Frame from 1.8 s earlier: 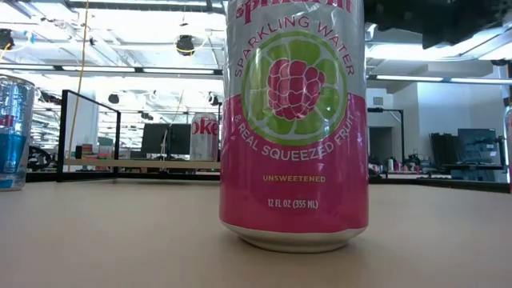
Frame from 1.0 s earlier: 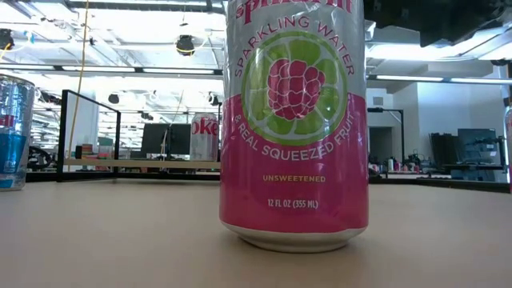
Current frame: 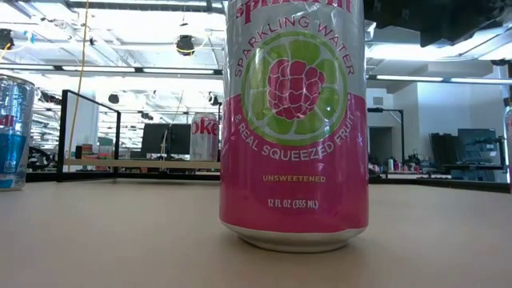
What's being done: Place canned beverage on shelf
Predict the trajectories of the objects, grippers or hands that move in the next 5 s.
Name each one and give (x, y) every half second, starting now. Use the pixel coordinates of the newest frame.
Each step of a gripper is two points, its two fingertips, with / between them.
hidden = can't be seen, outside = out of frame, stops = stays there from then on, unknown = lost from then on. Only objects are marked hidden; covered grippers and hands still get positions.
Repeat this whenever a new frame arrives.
silver Diet Coke can: hidden hidden hidden hidden hidden (70, 90) (165, 110) (186, 126) (188, 130) stops
robot's left gripper: outside outside outside outside outside (122, 61)/(93, 42) (177, 93)/(169, 85) (192, 113)/(183, 108) (195, 120)/(184, 113) (201, 104)/(191, 96) (175, 84)/(168, 70)
robot's right gripper: outside outside outside outside outside outside outside/(284, 11) outside/(287, 21) outside/(289, 15) stops

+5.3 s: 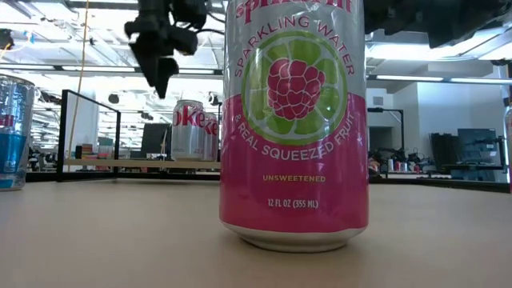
robot's left gripper: (162, 97)/(152, 87) (155, 114)/(154, 114) (175, 112)/(175, 112) (178, 113)/(178, 113) (174, 102)/(174, 102) (159, 24)/(159, 24) outside outside outside (330, 11)/outside (324, 26)/outside
robot's right gripper: outside/(292, 8) outside/(288, 12) outside/(287, 16) outside/(287, 15) outside/(287, 15) outside/(287, 16) outside/(288, 20) outside/(288, 22) (309, 2)/(288, 26) stops

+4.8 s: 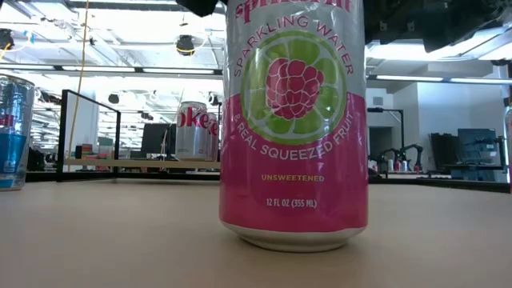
pink and white Spindrift can: (294, 117) (294, 117) (294, 113) (254, 113) (204, 113) (153, 113) (145, 120) (148, 129) stops
robot's left gripper: (331, 18)/outside (321, 30)/outside (316, 18)/outside outside (169, 50)/(160, 44) (146, 78)/(146, 76) (151, 98)/(154, 95) (152, 106)/(156, 103) (151, 94)/(156, 89) (148, 96)/(145, 87) (138, 112)/(138, 112)

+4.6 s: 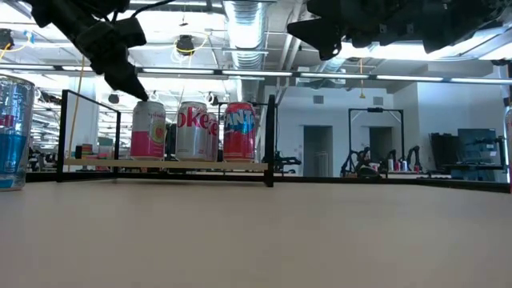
pink and white Spindrift can: (149, 131) (151, 132) (153, 132) (155, 133) (155, 133) (156, 133) (157, 134) (158, 135) (160, 135) stops
robot's left gripper: (147, 96)/(144, 89) (138, 117)/(138, 117) (142, 131)/(142, 131) (140, 127)/(140, 127) (141, 134)/(141, 134) (150, 125)/(150, 125) (145, 127)/(145, 127) (145, 126)/(145, 126) (144, 126)/(144, 126) (147, 124)/(147, 124) (143, 131)/(143, 131)

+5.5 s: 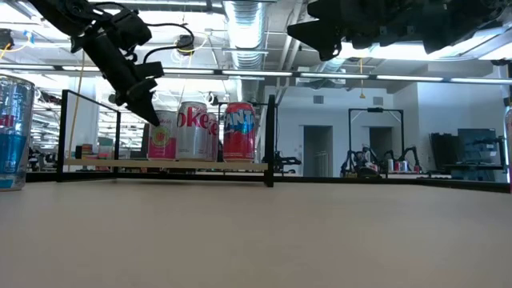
robot's left gripper: (157, 123)/(157, 123) (155, 134)/(155, 134) (159, 137)/(159, 137) (152, 107)/(152, 107) (123, 22)/(123, 22) (95, 3)/(95, 3) (104, 7)/(104, 7) (104, 22)/(104, 22) (96, 24)/(96, 24) stops
robot's right gripper: (309, 10)/(289, 32) (309, 10)/(289, 32) (310, 14)/(289, 36) (310, 13)/(289, 35) outside/(279, 8) (380, 23)/(401, 49) outside outside outside outside outside

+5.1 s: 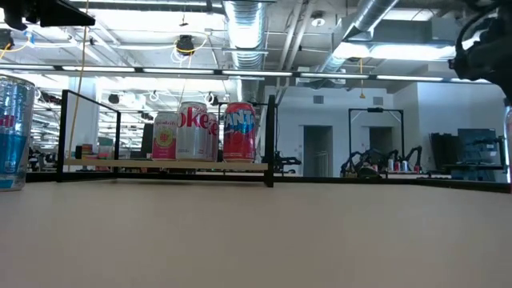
pink and white Spindrift can: (510, 149) (436, 124) (274, 112) (237, 145) (227, 146) stops
robot's left gripper: (96, 23)/(96, 23) (96, 24)/(96, 24) (96, 24)/(96, 24) (95, 27)/(95, 27) (95, 28)/(95, 28) (95, 28)/(95, 28) (95, 29)/(95, 29) (146, 16)/(146, 16) (201, 49)/(196, 39) (229, 68)/(225, 54) (242, 92)/(240, 76)
robot's right gripper: outside (417, 94)/(437, 112) (229, 65)/(244, 83) (235, 124)/(244, 133) (227, 121)/(241, 133) (257, 124)/(266, 134) (335, 99)/(334, 94) (350, 98)/(370, 99) (322, 112)/(339, 106) (319, 124)/(333, 119) (315, 126)/(328, 123)

